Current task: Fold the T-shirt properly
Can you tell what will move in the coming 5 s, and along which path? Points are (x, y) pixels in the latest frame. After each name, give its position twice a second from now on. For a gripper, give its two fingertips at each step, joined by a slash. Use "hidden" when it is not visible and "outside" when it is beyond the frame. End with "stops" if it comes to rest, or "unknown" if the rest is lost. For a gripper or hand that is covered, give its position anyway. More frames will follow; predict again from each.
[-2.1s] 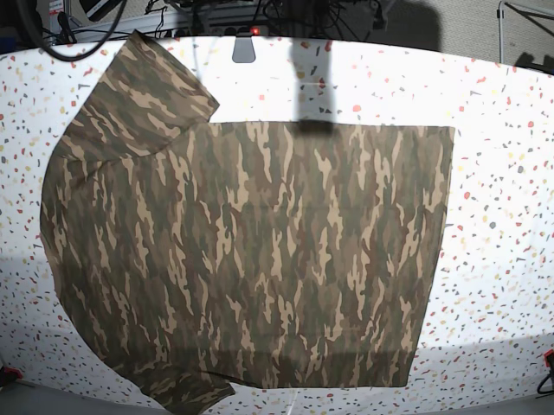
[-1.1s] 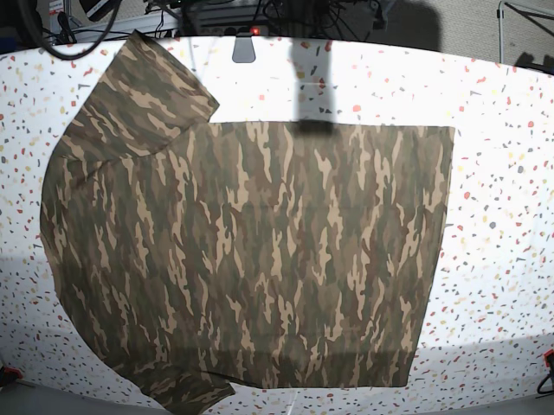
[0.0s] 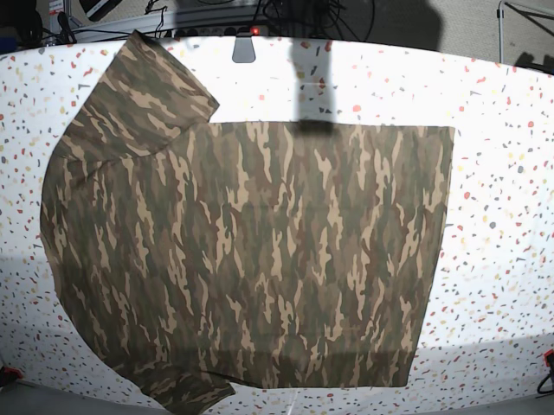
robot's left gripper: outside outside (428, 41)/(422, 27) (447, 117)/(440, 102) (441, 140)/(434, 121) (438, 130)/(437, 127) (437, 126)/(437, 125) (437, 126)/(436, 125) (438, 131)/(438, 130) stops
robot's right gripper: outside outside (72, 48)/(67, 55) (57, 54)/(52, 61) (49, 50)/(44, 56) (49, 49)/(43, 56) (72, 86)/(59, 104) (65, 85)/(55, 102) (95, 90)/(89, 108) (97, 106)/(90, 123) (111, 124)/(98, 148)

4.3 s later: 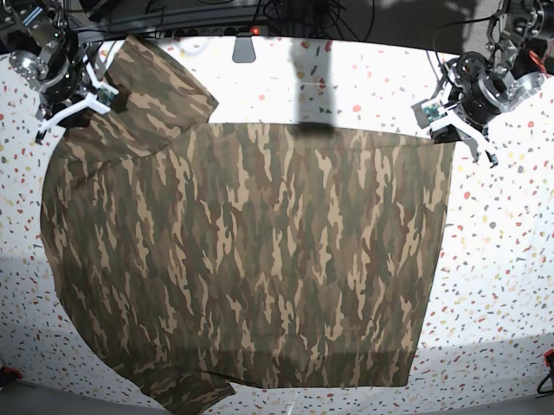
camouflage T-shirt: (235, 239) (235, 240) (235, 241) (235, 241) (237, 227) (239, 211) (239, 195) (244, 185) (242, 192) (240, 230) (241, 226)
robot's left gripper: (438, 132)/(438, 131) (438, 132)/(438, 131) (438, 132)/(438, 131) (435, 132)/(435, 131) (438, 113)/(437, 112) (447, 92)/(446, 91) (447, 77)/(446, 76) (463, 61)/(461, 60) (466, 106)/(464, 105) (477, 157)/(476, 156) (458, 168)/(457, 168)
robot's right gripper: (92, 104)/(85, 121) (104, 110)/(96, 128) (114, 119)/(102, 144) (99, 134)/(99, 136) (90, 114)/(89, 115) (78, 81)/(78, 81) (74, 56)/(73, 57) (85, 28)/(84, 29) (79, 94)/(78, 95) (59, 161)/(58, 162) (48, 188)/(47, 188)

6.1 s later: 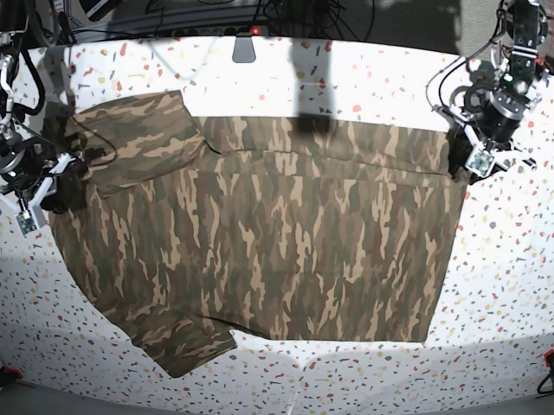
camouflage T-shirt: (243, 227) (243, 227) (243, 227) (243, 227) (245, 228) (247, 230) (248, 230) (248, 230) (248, 230) (249, 219) (252, 201)
robot's left gripper: (471, 180)/(458, 172) (481, 196)/(475, 193) (468, 168)/(456, 153) (467, 157)/(457, 141) (460, 144)/(453, 128) (462, 137)/(461, 136) (462, 140)/(461, 139) (462, 140)/(461, 139) (462, 140)/(461, 139) (462, 140)/(461, 139) (466, 129)/(466, 128)
robot's right gripper: (72, 215)/(72, 216) (80, 214)/(79, 215) (84, 213)/(84, 213) (84, 210)/(84, 210) (84, 208)/(84, 209) (90, 198)/(89, 198) (92, 148)/(92, 149) (87, 116)/(72, 133) (76, 106)/(62, 122) (84, 101)/(75, 118) (73, 118)/(72, 119)

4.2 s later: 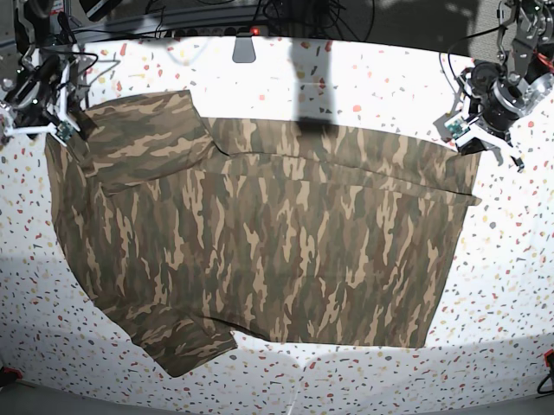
camouflage T-shirt: (248, 230) (250, 212) (253, 194) (256, 178) (259, 173) stops
robot's left gripper: (462, 140)/(461, 139) (462, 140)/(461, 139) (468, 110)/(467, 109) (473, 86)/(473, 85) (487, 87)/(487, 86) (511, 89)/(499, 71) (514, 168)/(495, 154) (520, 215)/(504, 210) (495, 271)/(480, 270) (470, 278)/(454, 278) (455, 276)/(441, 275)
robot's right gripper: (72, 107)/(60, 123) (76, 110)/(75, 111) (68, 97)/(68, 98) (73, 67)/(73, 67) (76, 56)/(76, 57) (91, 38)/(79, 54) (70, 118)/(54, 131) (113, 191)/(97, 200) (114, 274)/(99, 276) (113, 280)/(98, 282) (109, 277)/(95, 280)

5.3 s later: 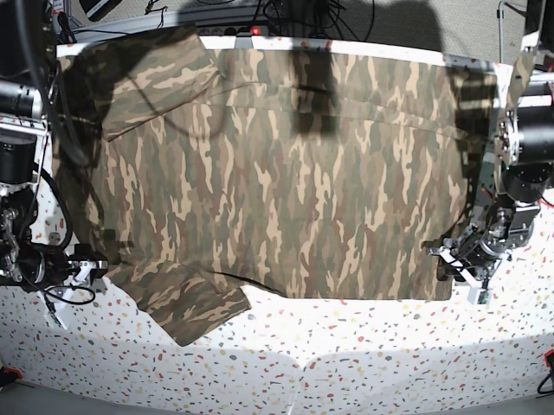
camouflage T-shirt: (261, 171) (261, 171) (259, 171) (259, 171) (259, 171) (259, 171) (258, 173) (255, 180) (248, 190) (243, 188) (243, 163)
robot's left gripper: (454, 275)/(440, 274) (440, 260)/(427, 259) (424, 263)/(423, 263) (422, 266)/(421, 266) (422, 267)/(421, 267) (422, 268)/(421, 267) (422, 268)/(421, 267) (426, 273)/(425, 272) (421, 297)/(419, 297) (434, 270)/(432, 269) (456, 234)/(454, 234)
robot's right gripper: (110, 277)/(96, 280) (113, 279)/(100, 281) (113, 279)/(99, 281) (123, 300)/(105, 304) (117, 272)/(97, 278) (113, 251)/(93, 256) (108, 260)/(107, 260) (102, 287)/(101, 287) (86, 307)/(85, 307) (107, 269)/(105, 270) (69, 225)/(68, 226)

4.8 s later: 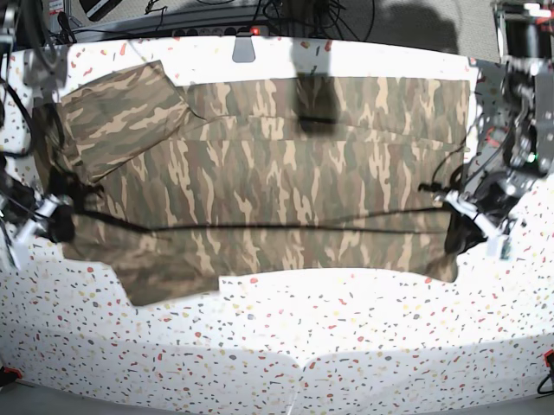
camouflage T-shirt: (245, 174) (241, 148) (237, 143) (235, 139) (241, 139) (244, 139) stops
robot's left gripper: (448, 250)/(447, 250) (452, 204)/(450, 203) (451, 156)/(449, 155) (467, 159)/(444, 148) (494, 170)/(469, 162) (493, 177)/(468, 169) (492, 179)/(467, 172) (492, 179)/(467, 172) (492, 179)/(467, 172) (492, 180)/(467, 173) (492, 187)/(466, 180)
robot's right gripper: (77, 250)/(76, 251) (61, 203)/(59, 203) (61, 161)/(59, 162) (79, 149)/(57, 155) (106, 225)/(83, 232) (142, 261)/(120, 266) (145, 259)/(126, 261) (172, 246)/(152, 251) (166, 242)/(156, 244) (162, 242)/(161, 242) (178, 257)/(177, 257)

